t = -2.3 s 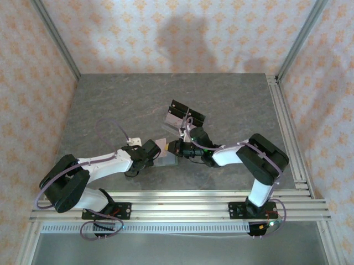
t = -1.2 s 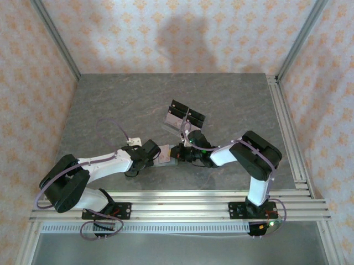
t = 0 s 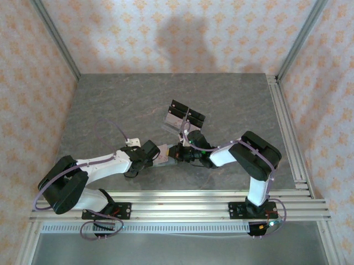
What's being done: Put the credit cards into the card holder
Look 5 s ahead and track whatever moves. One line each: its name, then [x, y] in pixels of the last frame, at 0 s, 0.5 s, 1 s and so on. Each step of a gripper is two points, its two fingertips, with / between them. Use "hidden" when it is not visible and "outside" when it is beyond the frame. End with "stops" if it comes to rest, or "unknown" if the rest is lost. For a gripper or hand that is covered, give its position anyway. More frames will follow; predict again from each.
robot's left gripper: [125, 161]/[145, 158] [125, 161]/[144, 158] [125, 161]/[144, 158] [125, 161]/[144, 158] [125, 158]/[145, 154] [115, 158]/[135, 152] [116, 162]/[136, 156] [119, 162]/[138, 157] [123, 161]/[142, 157] stops
robot's right gripper: [167, 154]/[167, 154] [166, 155]/[166, 155] [166, 156]/[166, 156] [164, 155]/[164, 155] [161, 155]/[163, 156] [161, 151]/[166, 152] [166, 151]/[172, 152] [174, 151]/[174, 151] [175, 152]/[175, 152] [173, 152]/[173, 152] [168, 153]/[168, 153]

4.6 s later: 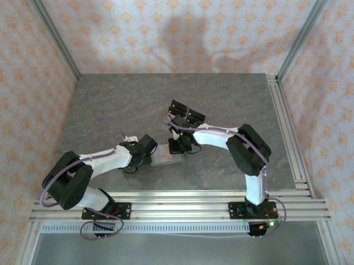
pink patterned credit card: [165, 153] [162, 154] [160, 154] [160, 154] [160, 154] [160, 154] [160, 154] [158, 155] [156, 156] [159, 155] [163, 153]
robot's right gripper: [172, 152]/[172, 152] [167, 152]/[167, 152] [168, 150]/[168, 150] [167, 150]/[167, 150] [164, 148]/[164, 148] [166, 152]/[166, 152] [167, 153]/[167, 153] [164, 154]/[164, 154] [162, 155]/[162, 155] [167, 154]/[170, 154] [172, 151]/[177, 151]

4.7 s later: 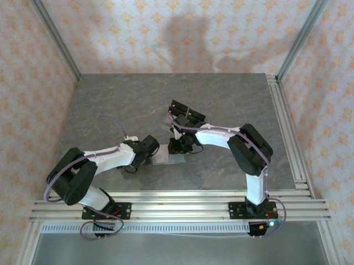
robot's left gripper: [122, 161]/[141, 157] [123, 160]/[143, 157] [130, 157]/[149, 154] stops
robot's right gripper: [171, 152]/[174, 152] [171, 149]/[175, 149] [173, 151]/[173, 151] [172, 153]/[172, 153] [169, 152]/[169, 152] [168, 153]/[169, 153] [169, 145]/[175, 145] [175, 146]/[182, 145] [177, 148]/[180, 147] [175, 147]/[181, 147] [172, 145]/[179, 144]

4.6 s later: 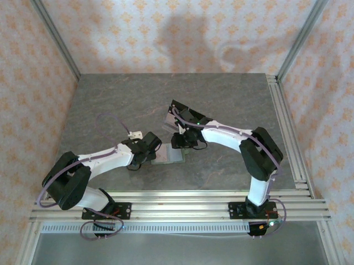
robot's left gripper: [128, 155]/[148, 151] [128, 155]/[148, 152] [128, 155]/[148, 152] [129, 155]/[148, 152] [129, 157]/[148, 153] [141, 158]/[160, 155] [147, 158]/[167, 156] [150, 157]/[169, 156] [148, 160]/[167, 159] stops
robot's right gripper: [175, 146]/[180, 145] [172, 146]/[179, 145] [173, 148]/[181, 146] [170, 150]/[177, 149] [167, 151]/[174, 150] [166, 150]/[173, 150] [166, 150]/[172, 150] [165, 150]/[172, 150] [165, 150]/[172, 150] [167, 141]/[174, 141] [172, 148]/[179, 148]

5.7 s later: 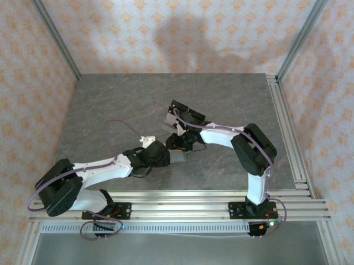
robot's left gripper: [146, 157]/[165, 156] [138, 154]/[158, 151] [134, 155]/[154, 151] [130, 154]/[150, 150] [131, 147]/[151, 143] stops
robot's right gripper: [167, 148]/[174, 149] [159, 145]/[166, 146] [153, 148]/[160, 149] [178, 114]/[186, 114] [191, 121]/[197, 119] [191, 122]/[197, 119] [191, 120]/[198, 117] [189, 127]/[194, 124] [190, 128]/[193, 126] stops

